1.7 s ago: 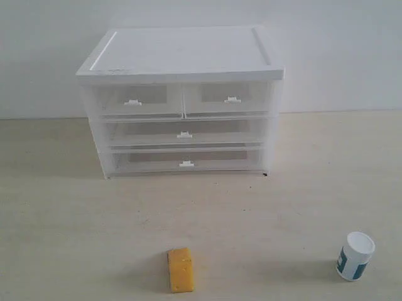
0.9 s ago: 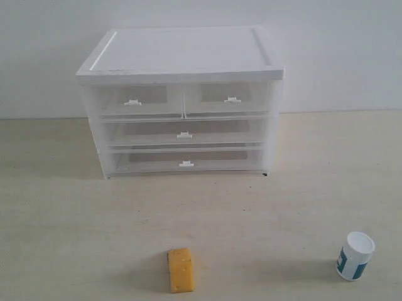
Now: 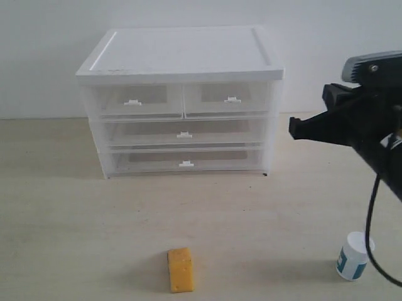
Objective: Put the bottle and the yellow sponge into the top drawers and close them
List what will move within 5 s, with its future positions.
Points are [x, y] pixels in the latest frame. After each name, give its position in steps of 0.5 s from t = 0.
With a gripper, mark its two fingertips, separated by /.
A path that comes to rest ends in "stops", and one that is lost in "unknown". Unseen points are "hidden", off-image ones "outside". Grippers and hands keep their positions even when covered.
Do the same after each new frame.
robot's right gripper: [328, 92]/[328, 92] [258, 126]/[270, 124] [227, 115]/[260, 109] [224, 111]/[256, 107] [220, 99]/[252, 98] [213, 105]/[244, 103] [220, 100]/[254, 97] [223, 96]/[257, 94] [213, 103]/[241, 97] [225, 100]/[242, 97] [225, 107]/[242, 105]

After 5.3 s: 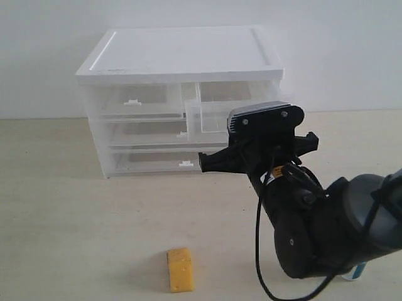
white bottle with teal label: [355, 256] hidden hidden [355, 256] [355, 256] [355, 256] [355, 256] [355, 255] [358, 254] [361, 253] [318, 185]
small clear plastic drawer: [236, 114] [237, 120] stops
robot's right gripper: [231, 122]/[249, 119] [229, 137]/[247, 134] [207, 175]/[240, 167] [213, 220]/[239, 204] [267, 259]/[267, 259] [380, 232]/[383, 230] [355, 232]/[388, 213] [342, 245]/[374, 229] [340, 252]/[366, 240] [344, 251]/[363, 242] [345, 211]/[360, 200]

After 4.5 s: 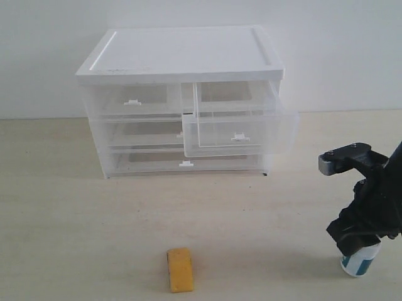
white bottle with teal label: [361, 253] [318, 185] [276, 116] [248, 74] [239, 80] [228, 96] [228, 108] [229, 120] [229, 125] stops
robot's right gripper: [344, 251]/[363, 242] [345, 211]/[360, 200] [280, 113]/[281, 93] [237, 82]/[238, 64] [238, 85]/[240, 71] [221, 93]/[225, 80] [219, 94]/[227, 77] [244, 76]/[252, 69] [295, 49]/[295, 49] [338, 31]/[338, 31] [347, 109]/[347, 109]

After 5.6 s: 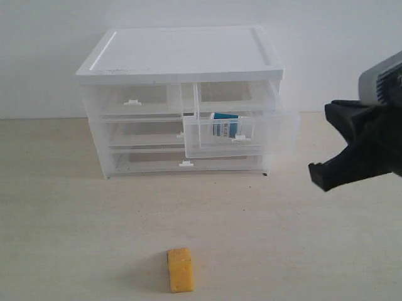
white bottle with teal label: [229, 125] [229, 125] [229, 125] [231, 121] [227, 109] [225, 99] [226, 93] stops
small clear plastic drawer: [237, 123] [237, 123] [236, 122] [238, 118] [231, 108] [229, 102] [227, 97] stops
robot's right gripper: [329, 109]/[329, 109] [274, 154]/[274, 154] [244, 147]/[244, 147] [231, 147]/[231, 147] [237, 124]/[237, 124] [231, 113]/[231, 113] [234, 106]/[234, 106] [226, 136]/[226, 136] [249, 128]/[249, 128] outside outside

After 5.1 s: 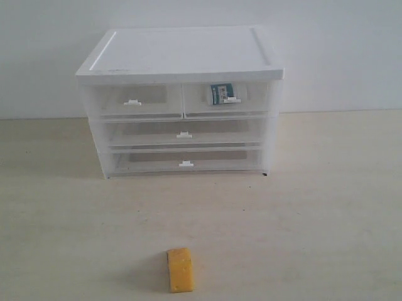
robot's left gripper: outside outside outside outside outside outside outside outside outside outside [35, 83]/[38, 83]

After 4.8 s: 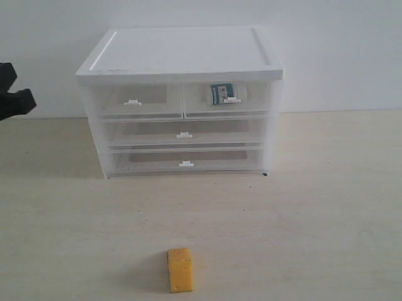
small clear plastic drawer: [136, 100] [136, 100] [136, 100] [136, 100] [135, 99] [134, 101] [132, 106] [128, 117] [126, 127] [126, 131] [125, 131]
robot's left gripper: [6, 71]/[9, 71] [85, 105]/[88, 105] [124, 113]/[155, 116] [107, 114]/[142, 118] [109, 101]/[144, 102] [120, 100]/[137, 100] [119, 111]/[138, 111] [114, 132]/[134, 133] [114, 148]/[135, 148] [113, 153]/[135, 153] [108, 189]/[155, 201]

